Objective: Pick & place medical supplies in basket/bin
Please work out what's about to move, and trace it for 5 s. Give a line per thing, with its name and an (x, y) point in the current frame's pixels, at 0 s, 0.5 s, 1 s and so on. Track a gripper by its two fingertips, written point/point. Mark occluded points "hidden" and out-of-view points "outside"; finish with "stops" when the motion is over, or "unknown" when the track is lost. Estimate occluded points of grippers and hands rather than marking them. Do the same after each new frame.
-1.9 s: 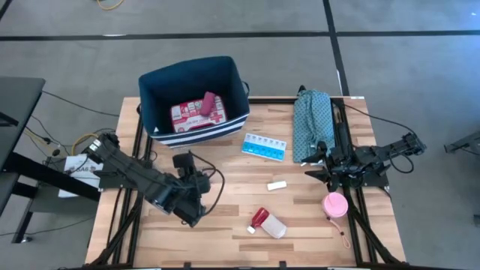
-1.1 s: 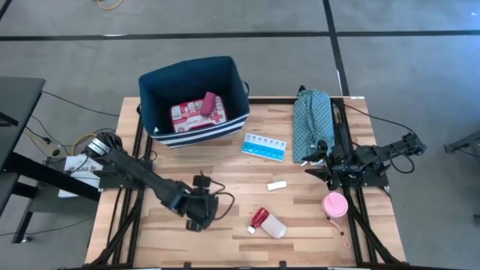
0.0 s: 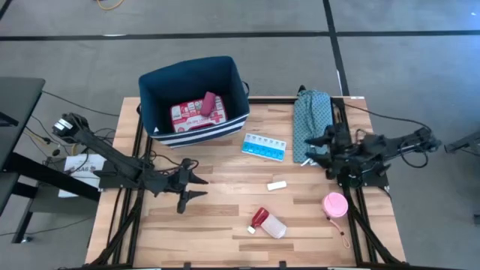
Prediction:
small white gauze roll: (277, 185) (277, 185) (277, 185) (277, 186) (276, 182) (262, 186) (232, 152) (221, 91) hidden hidden hidden
robot's right gripper: (303, 154)/(303, 142) (280, 179)/(280, 167) (271, 190)/(271, 179) (272, 191)/(273, 181) (271, 187)/(272, 182) (257, 192)/(257, 189) (227, 149)/(228, 146) (216, 93)/(218, 91) (202, 102)/(204, 98) (197, 101)/(201, 91) (214, 127)/(216, 115)

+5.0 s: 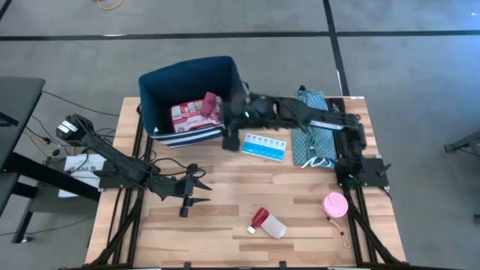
pale translucent packet: (274, 227) (274, 227) hidden hidden (274, 227) (274, 227) hidden hidden hidden hidden (254, 239)
robot's left gripper: (212, 190)/(211, 199) (216, 190)/(214, 199) (212, 201)/(209, 210) (211, 202)/(208, 211) stops
robot's right gripper: (214, 127)/(216, 115) (248, 192)/(250, 179) (264, 226)/(267, 214) (267, 227)/(270, 214) (284, 213)/(290, 201) (271, 245)/(275, 232) (273, 230)/(277, 218) (273, 233)/(276, 221) (269, 236)/(273, 225) (269, 233)/(271, 228) (258, 242)/(258, 238)

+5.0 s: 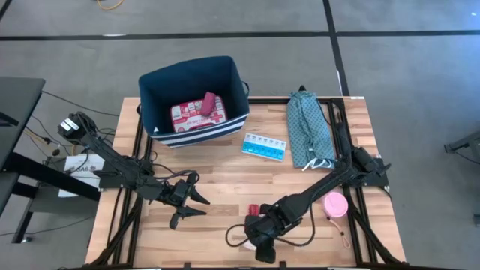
pale translucent packet: (254, 239) hidden (211, 114) (207, 100) (188, 119) (179, 130) stops
dark pink bandage roll: (208, 103) (208, 103) (208, 103) (208, 103) (193, 111) (190, 114) stops
robot's left gripper: (210, 205)/(207, 214) (210, 204)/(207, 213) (211, 199)/(209, 208) (212, 190)/(211, 200) stops
robot's right gripper: (258, 242)/(258, 238) (239, 195)/(240, 191) (223, 134)/(225, 130) (207, 98)/(210, 94) (198, 104)/(203, 94) (196, 111)/(201, 98) (236, 179)/(239, 167) (257, 222)/(259, 208) (253, 211)/(255, 197) (257, 209)/(258, 194) (253, 211)/(256, 196)

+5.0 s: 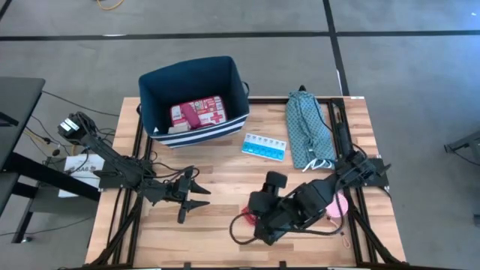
robot's right gripper: (253, 211)/(256, 196) (247, 229)/(249, 214) (239, 229)/(242, 215) (255, 218)/(261, 206) (259, 223)/(264, 209) (279, 207)/(287, 195) (265, 228)/(272, 216) (265, 219)/(272, 209) (251, 228)/(258, 218) (251, 221)/(259, 211) (254, 227)/(264, 220)

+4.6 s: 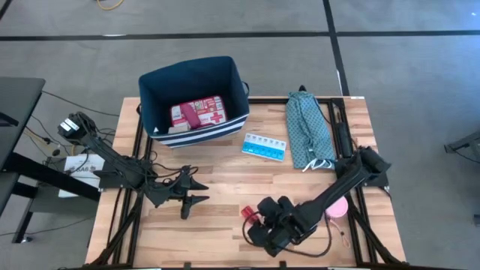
red bottle with white cap: (252, 218) (252, 218) (252, 218) (252, 218) (252, 218) (252, 218) (251, 220) (245, 222) (234, 217) (224, 123) (215, 89)
robot's right gripper: (252, 221)/(261, 212) (256, 230)/(266, 223) (260, 230)/(267, 221) (256, 234)/(262, 226) (255, 227)/(261, 220) (254, 230)/(261, 223) (254, 228)/(259, 222) (246, 238)/(249, 233) (242, 224)/(245, 217) (229, 131)/(234, 126) (218, 101)/(222, 96)

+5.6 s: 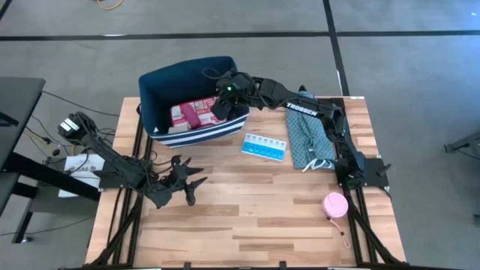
round pink container with strap: (335, 205) (335, 205) (335, 205) (335, 205) (335, 205) (335, 205) (335, 205) (335, 205) (335, 205) (334, 203) (331, 196)
robot's left gripper: (204, 170)/(208, 177) (204, 169)/(208, 177) (204, 170)/(208, 177) (206, 175)/(208, 183) stops
robot's right gripper: (217, 100)/(224, 91) (215, 120)/(221, 109) (250, 153)/(256, 142) (263, 183)/(270, 172) (286, 208)/(293, 197) (314, 227)/(325, 221) (328, 238)/(340, 234) (327, 232)/(339, 229) (328, 224)/(340, 221) (329, 222)/(340, 220) (334, 217)/(340, 216)

